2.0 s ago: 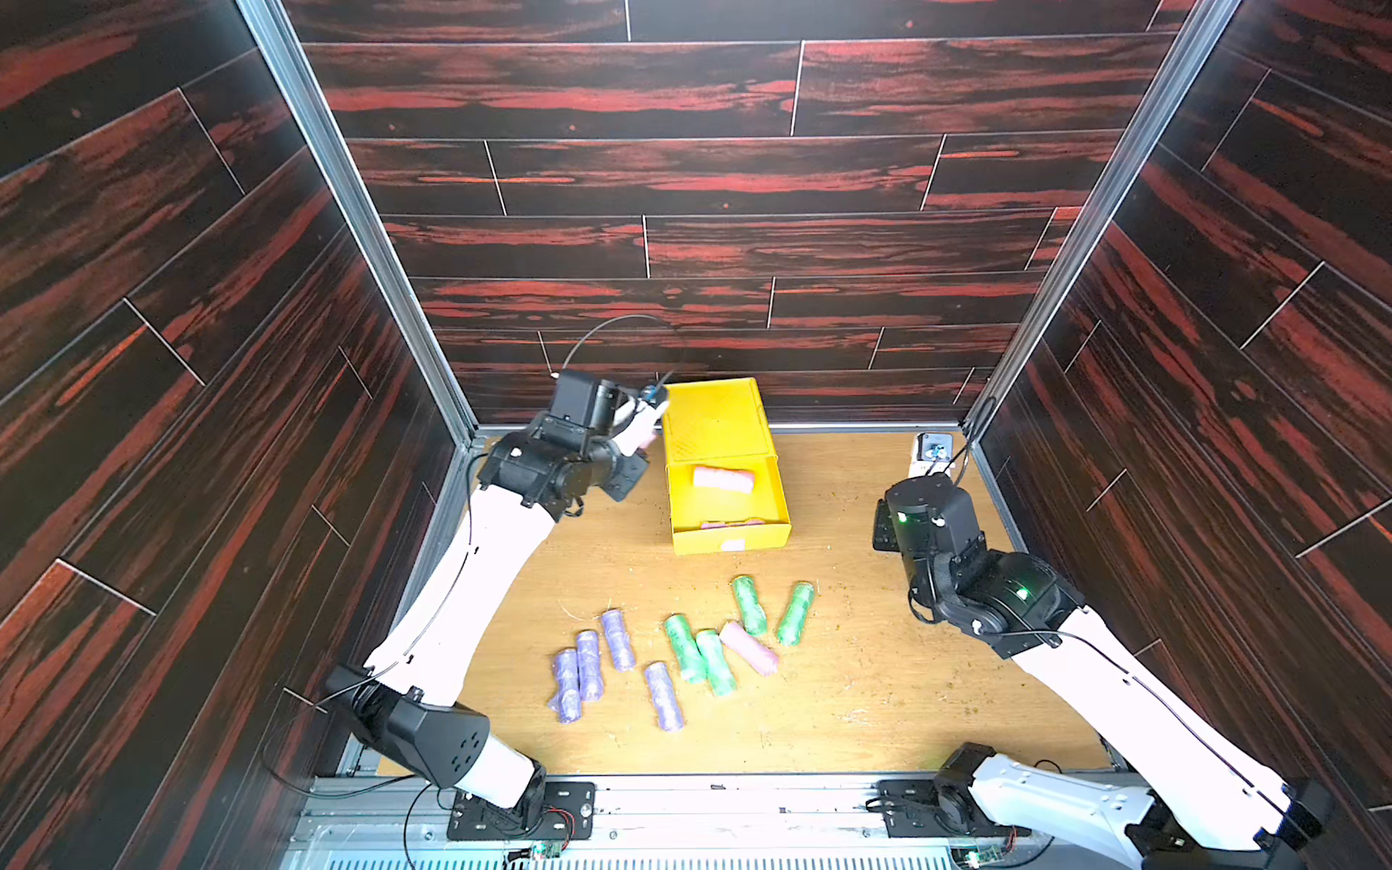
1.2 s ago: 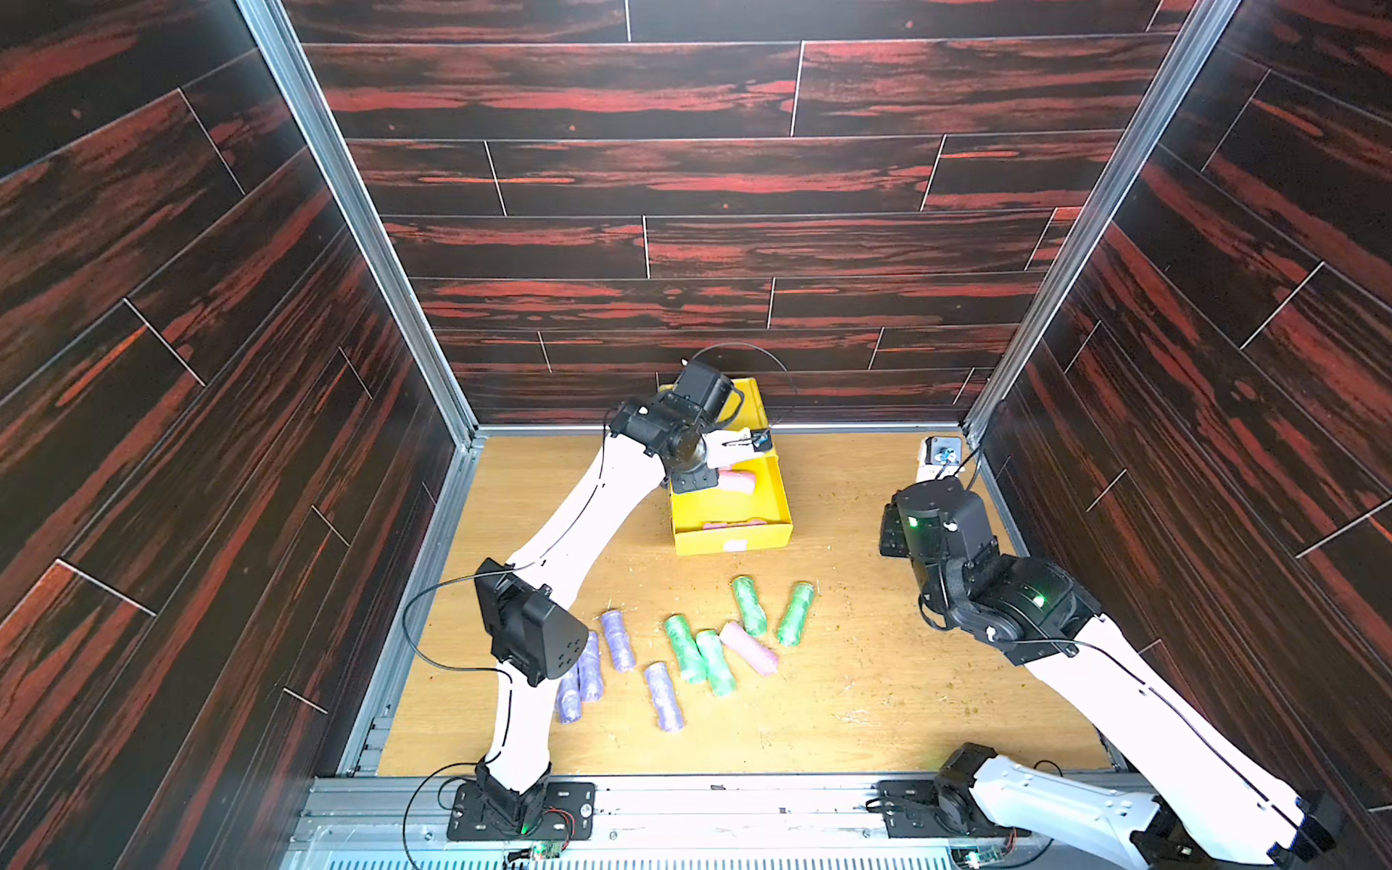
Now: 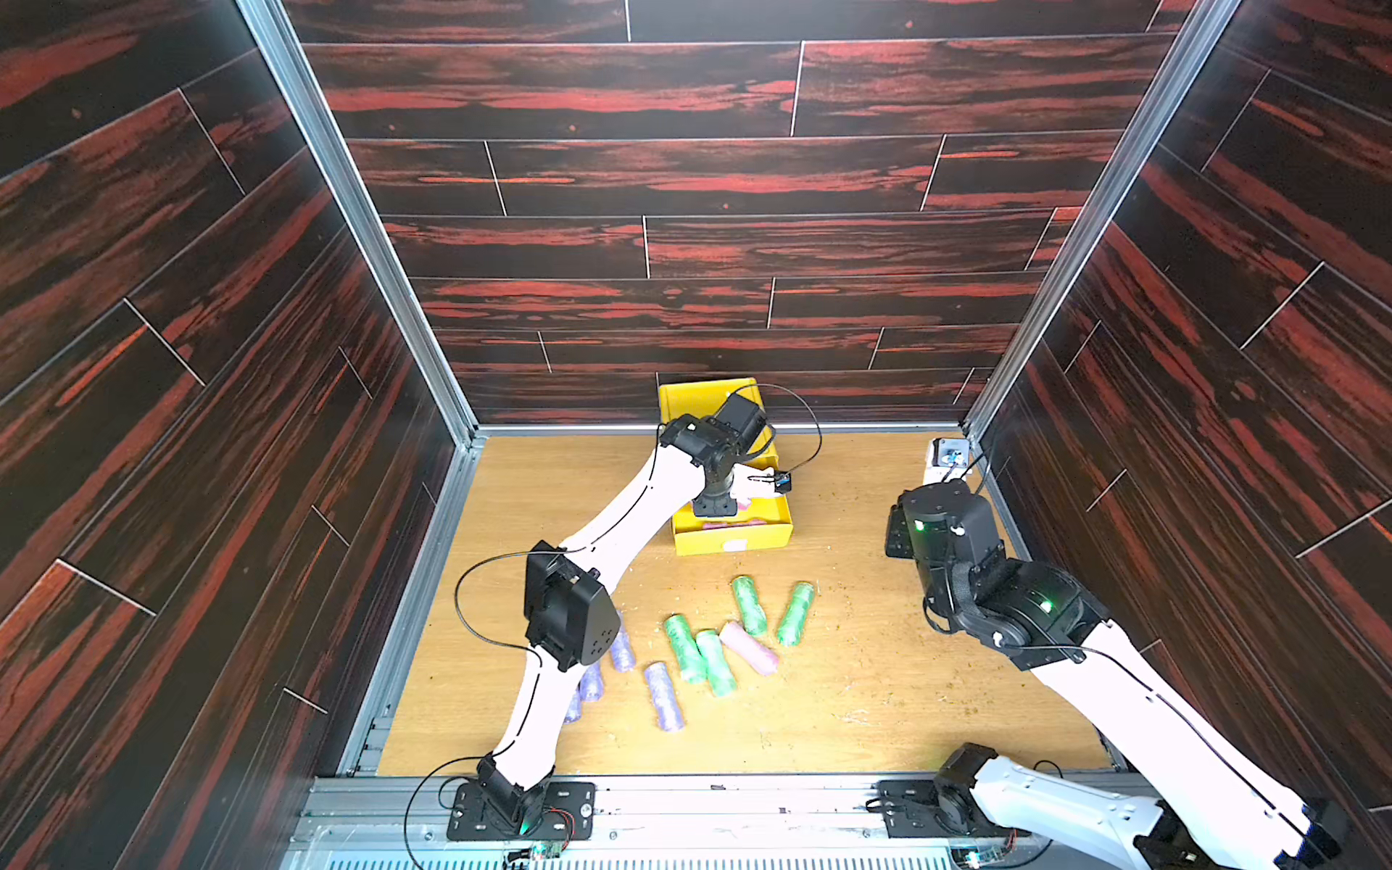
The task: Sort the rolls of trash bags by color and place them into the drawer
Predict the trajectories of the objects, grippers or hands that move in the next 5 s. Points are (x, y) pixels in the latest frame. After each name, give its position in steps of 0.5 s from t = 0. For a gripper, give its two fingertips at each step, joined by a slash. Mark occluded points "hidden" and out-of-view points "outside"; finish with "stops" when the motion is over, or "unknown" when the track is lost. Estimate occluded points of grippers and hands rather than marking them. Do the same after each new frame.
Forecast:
pink trash bag roll: (748, 646) (748, 646) (748, 646) (748, 646) (748, 646) (748, 646) hidden hidden hidden hidden (690, 474)
left gripper: (729, 513)/(729, 487) (731, 486)/(725, 459) (723, 459)/(711, 434) (628, 470)/(648, 460) (525, 497)/(593, 504) (505, 505)/(576, 498) stops
right gripper: (894, 507)/(953, 505) (898, 503)/(956, 502) (896, 500)/(955, 500) (838, 569)/(888, 555) (766, 662)/(804, 632) (737, 666)/(768, 639) (735, 663)/(762, 641) (733, 660)/(756, 643) (717, 612)/(739, 595) (697, 553)/(719, 535) (693, 504)/(711, 484)

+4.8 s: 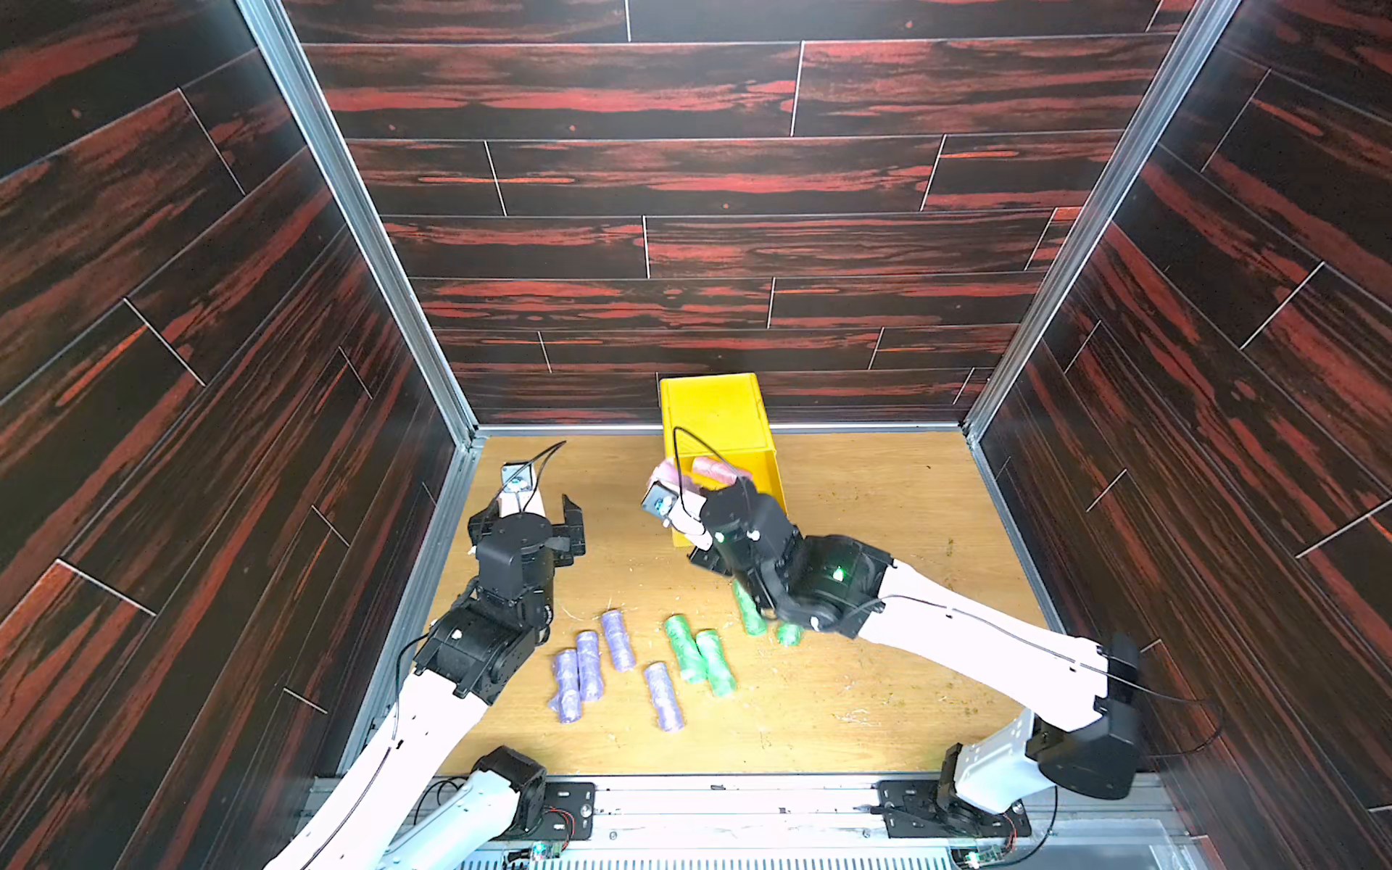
pink trash bag roll: (683, 489) (700, 450) hidden hidden hidden hidden (709, 483) stops
left gripper: (494, 505)/(568, 496) (494, 505)/(568, 496) (494, 505)/(568, 496) (494, 505)/(568, 496) (494, 505)/(568, 496) (494, 505)/(568, 496) (514, 478)/(580, 472) (609, 366)/(641, 377) (631, 354)/(650, 379) (643, 360)/(661, 381) (653, 367)/(670, 384)
right gripper: (685, 518)/(707, 498) (705, 483)/(718, 463) (705, 494)/(714, 472) (706, 498)/(713, 476) (707, 500)/(713, 478) (707, 502)/(715, 473) (725, 478)/(744, 448) (786, 464)/(825, 439) (808, 500)/(861, 478) (801, 530)/(852, 510) (793, 558)/(841, 538)

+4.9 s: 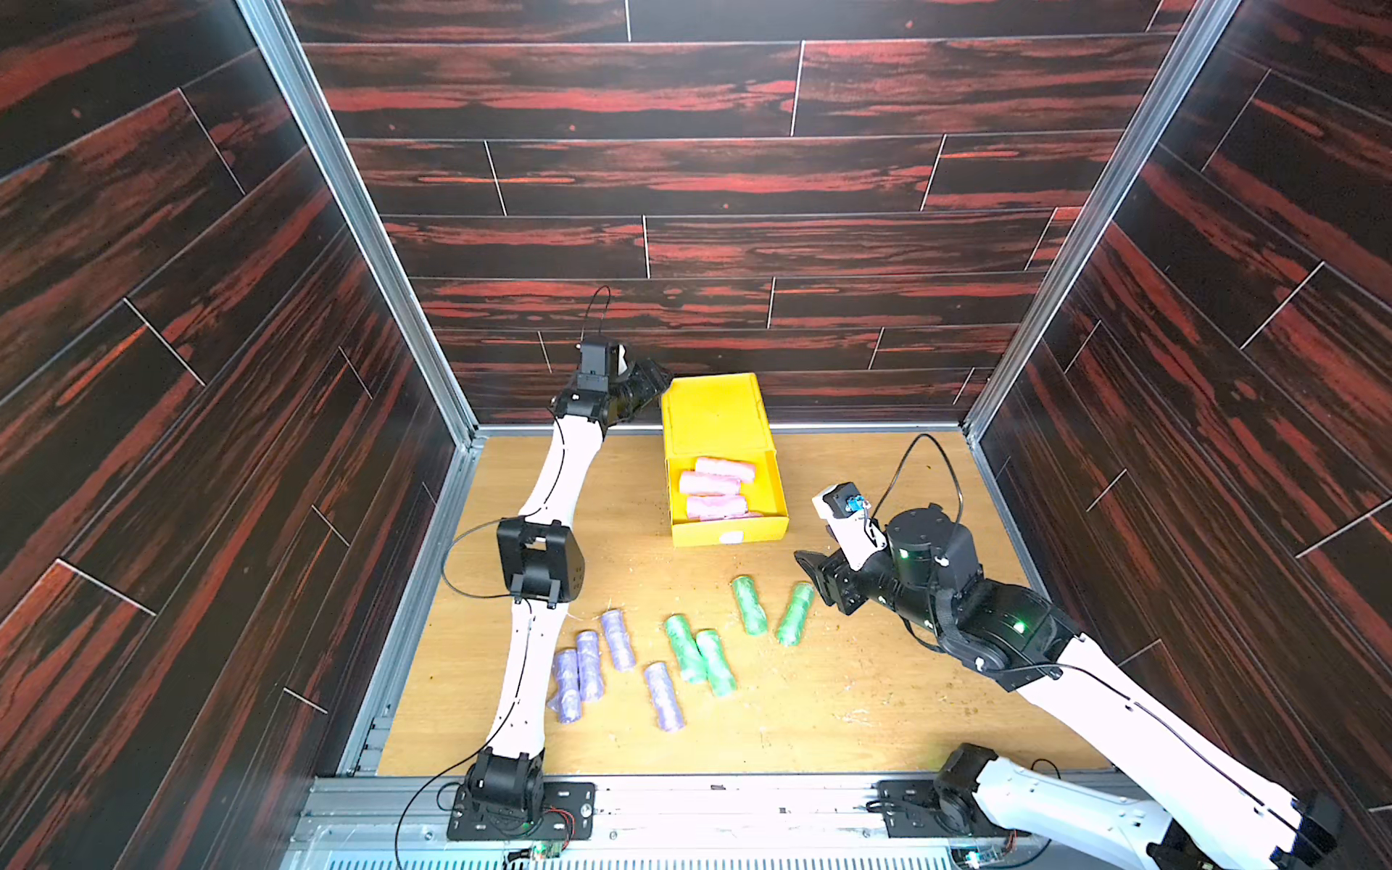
yellow upper drawer: (726, 496) (730, 500) (734, 503) (735, 505) (733, 501) (729, 488) (725, 471) (721, 454) stops
right gripper: (796, 555)/(844, 535) (781, 571)/(828, 552) (765, 587)/(813, 569) (738, 579)/(787, 563) (722, 553)/(770, 545) (716, 525)/(768, 522) (711, 504)/(763, 502) (706, 485)/(758, 482) (712, 493)/(763, 488) (723, 525)/(764, 497) (727, 535)/(749, 477)

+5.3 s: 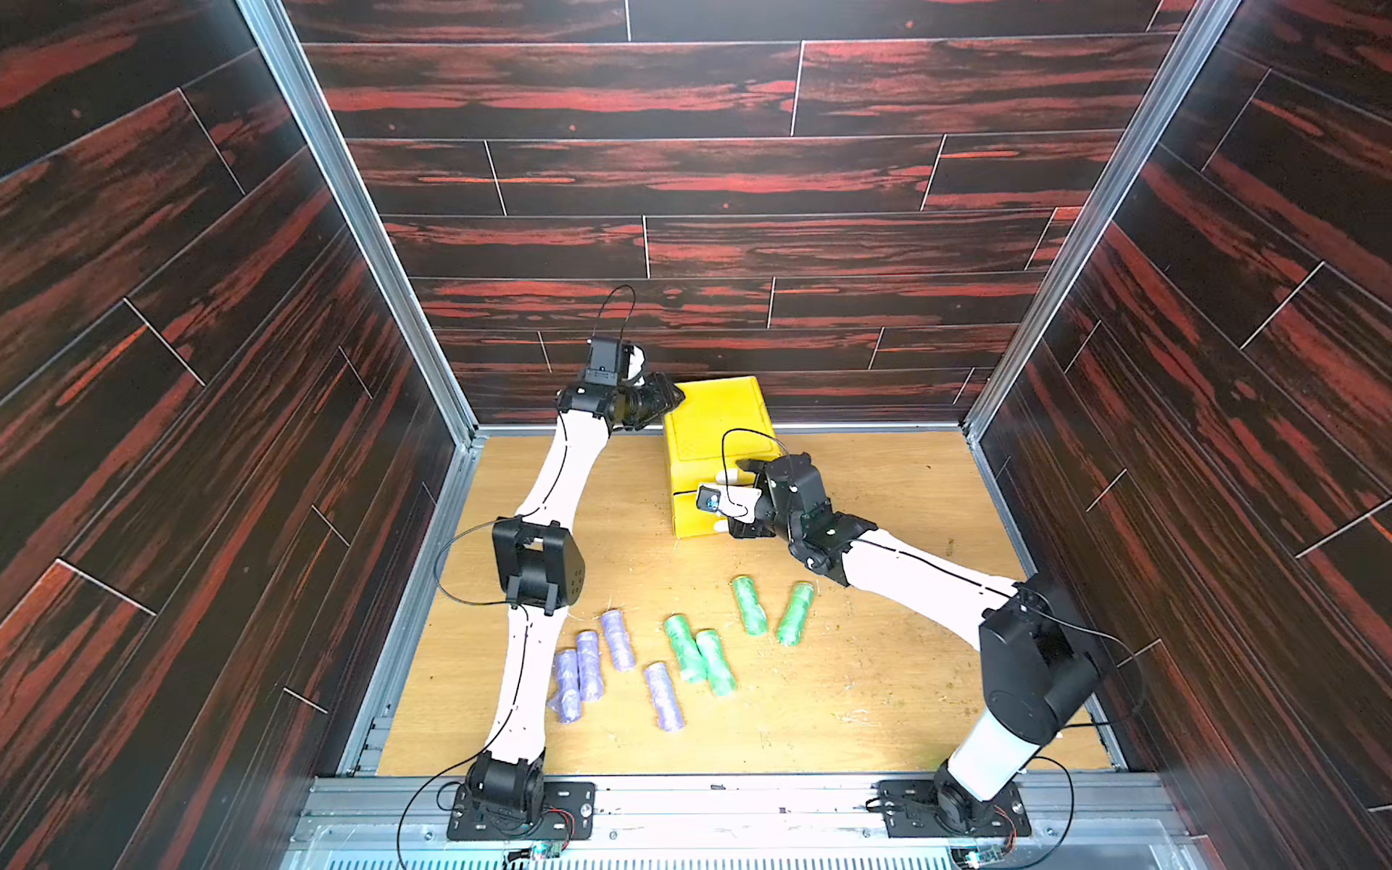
yellow lower drawer: (724, 498) (729, 500) (729, 500) (729, 500) (729, 500) (729, 502) (731, 513) (733, 526) stops
right gripper: (731, 529)/(744, 465) (735, 546)/(746, 485) (730, 545)/(739, 493) (726, 541)/(733, 505) (724, 536)/(731, 517) (726, 542)/(733, 526) (731, 570)/(737, 552) (733, 585)/(739, 565) (735, 592)/(745, 553) (744, 564)/(776, 519) (795, 510)/(847, 494)

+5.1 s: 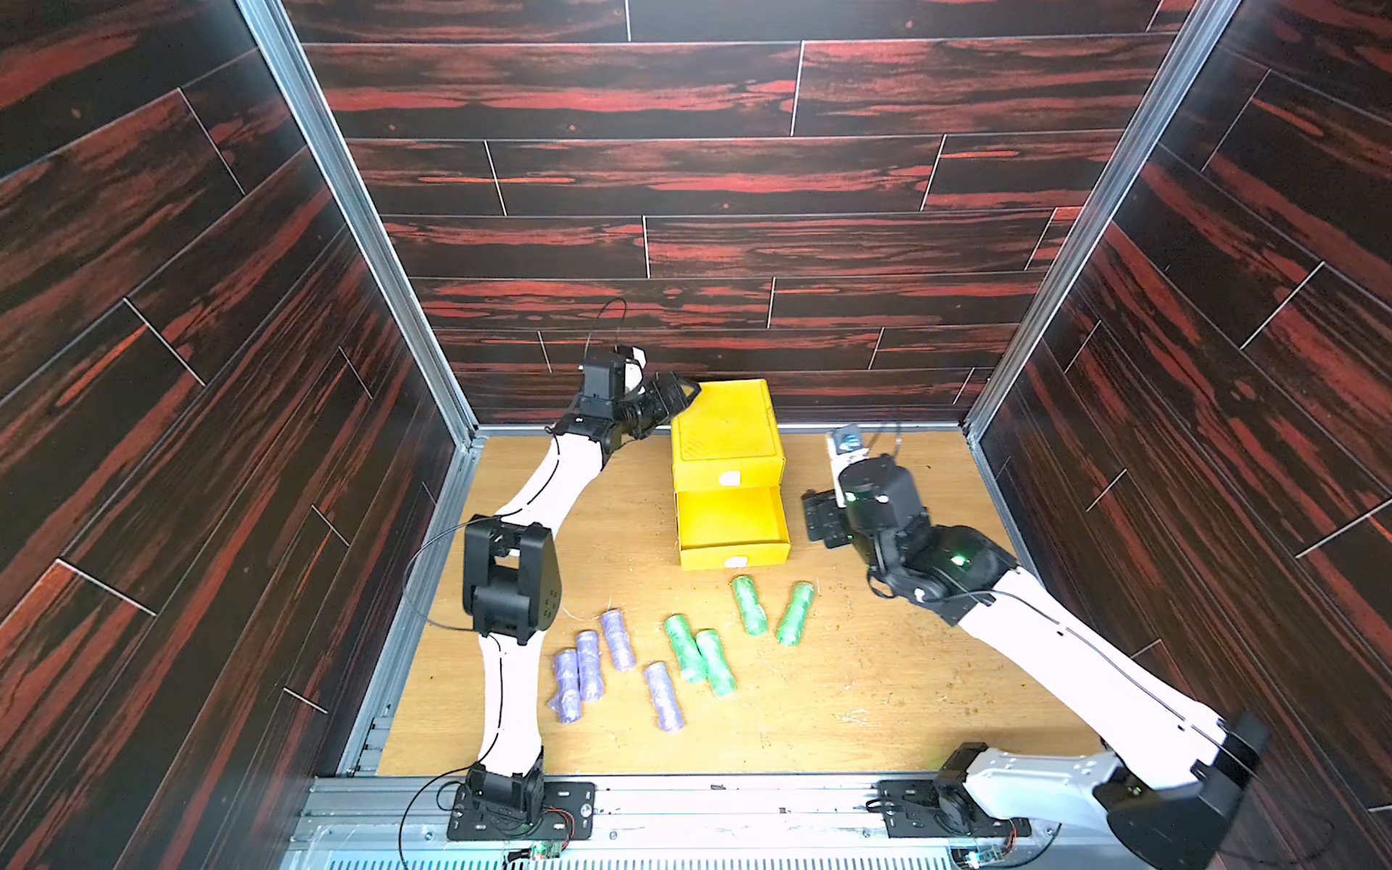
green trash bag roll: (796, 611) (796, 611) (796, 611) (796, 611) (797, 611) (795, 598) (779, 530) (754, 482) (731, 470) hidden hidden
left gripper: (685, 378)/(700, 389) (619, 351)/(644, 368) (594, 464)/(609, 499) (584, 483)/(597, 520) stops
right gripper: (807, 498)/(863, 489) (819, 547)/(867, 545) (802, 613)/(844, 612) (788, 610)/(825, 616) (784, 605)/(816, 615) (785, 595)/(809, 602) (771, 548)/(797, 545) (752, 520)/(775, 506) (735, 521)/(750, 499) (734, 525)/(744, 502) (733, 528)/(739, 503)

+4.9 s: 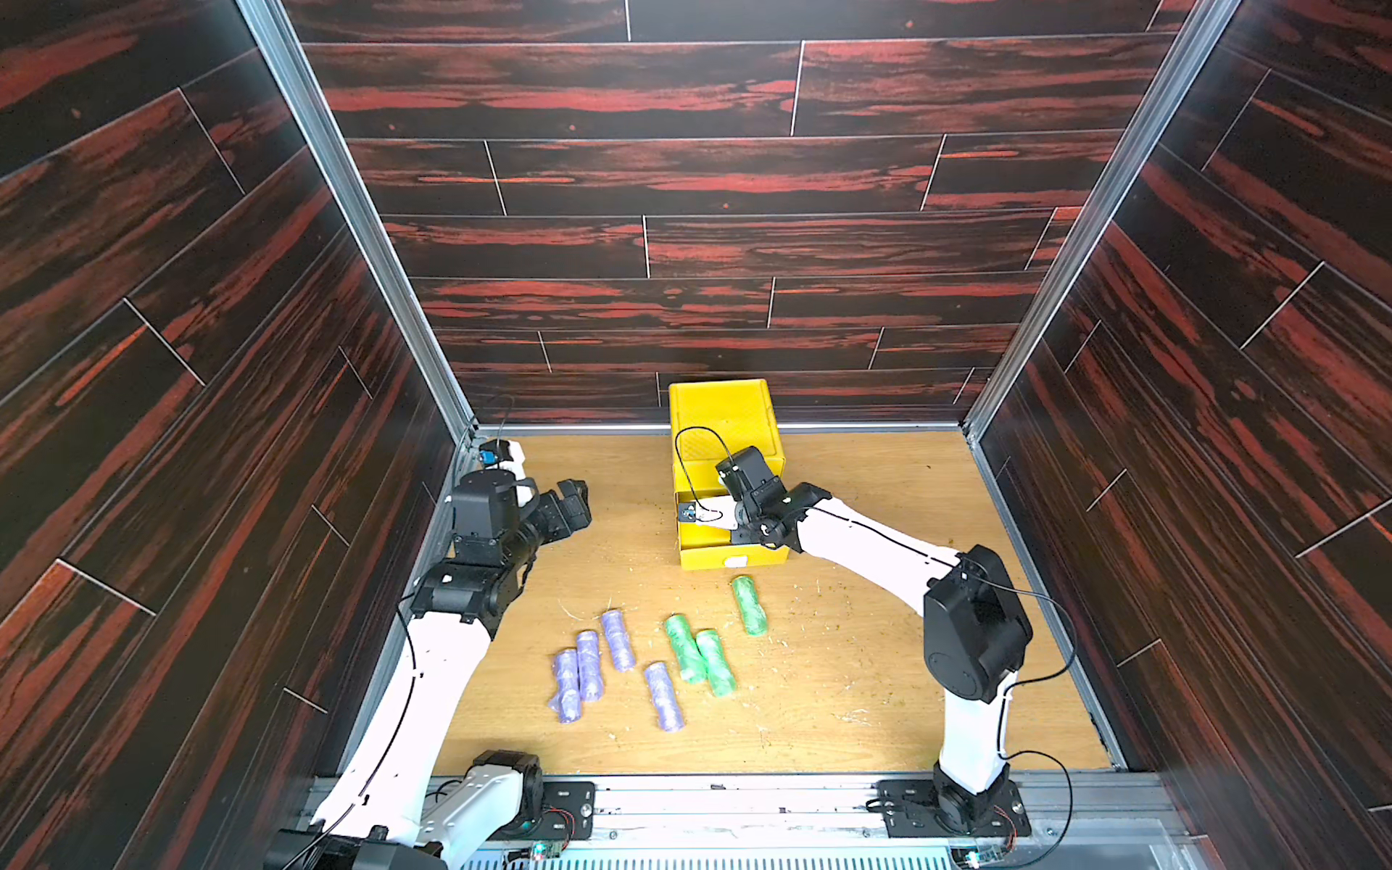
right gripper: (733, 529)/(739, 505) (732, 527)/(740, 497) (734, 523)/(746, 484) (752, 497)/(783, 462) (792, 497)/(842, 478) (785, 579)/(835, 559) (737, 620)/(779, 598) (730, 615)/(770, 596) stops

